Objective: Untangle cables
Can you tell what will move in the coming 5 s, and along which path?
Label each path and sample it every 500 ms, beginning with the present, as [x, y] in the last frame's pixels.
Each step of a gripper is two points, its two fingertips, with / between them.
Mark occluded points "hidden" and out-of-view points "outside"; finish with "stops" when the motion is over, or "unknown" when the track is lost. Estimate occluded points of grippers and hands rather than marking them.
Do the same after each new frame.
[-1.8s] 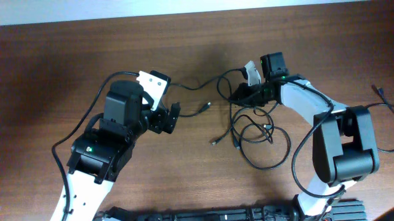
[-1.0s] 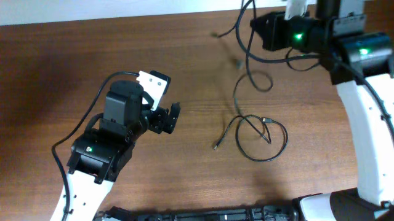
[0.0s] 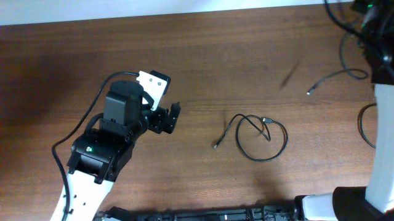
long black cable: [345, 55] [367, 68] [368, 77] [356, 82] stops
robot's right gripper: outside outside outside [381, 24]/outside [341, 42]/[371, 54] [289, 71]/[316, 73] [271, 95]/[298, 94] [252, 116]/[278, 108] [251, 137]/[276, 132] [249, 135]/[262, 133] [256, 133]/[256, 133]

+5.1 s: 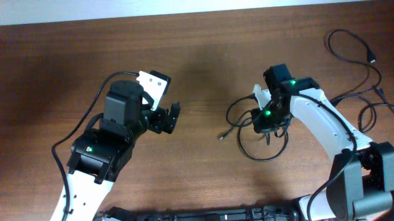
short black cable with silver plugs: [258, 134] [246, 56] [292, 34] [329, 46] [316, 53] [314, 55] [311, 58] stops
robot's left gripper: [145, 90]/[178, 105] [145, 91]/[178, 105] [145, 91]/[178, 105] [145, 91]/[178, 105] [145, 91]/[178, 105] [145, 91]/[178, 105] [145, 91]/[178, 105] [145, 91]/[178, 105] [145, 91]/[178, 105] [145, 91]/[178, 105] [140, 102]/[172, 115]
robot's right gripper: [255, 128]/[255, 128] [263, 25]/[263, 25] outside outside [343, 19]/[346, 19] [320, 39]/[354, 40] [297, 40]/[329, 43] [248, 67]/[278, 62] [241, 68]/[271, 64] stops

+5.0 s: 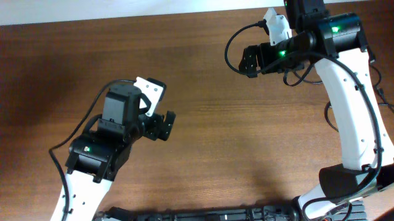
robot's left gripper: [140, 102]/[172, 115] [137, 120]/[167, 132] [130, 117]/[161, 128] [115, 124]/[149, 130] [110, 128]/[143, 131] [108, 129]/[141, 131] [108, 129]/[141, 131] [108, 128]/[141, 131] [105, 130]/[138, 130] stops

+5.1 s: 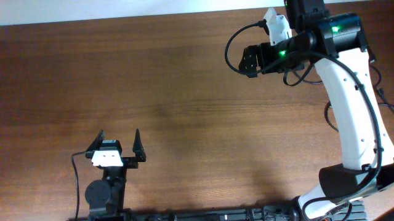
robot's right gripper: [240, 68]/[271, 64] [241, 69]/[272, 65] [262, 76]/[298, 67] [251, 104]/[281, 96] [250, 122]/[278, 113] [252, 131]/[279, 121] [265, 124]/[296, 116] [271, 122]/[302, 116] stops

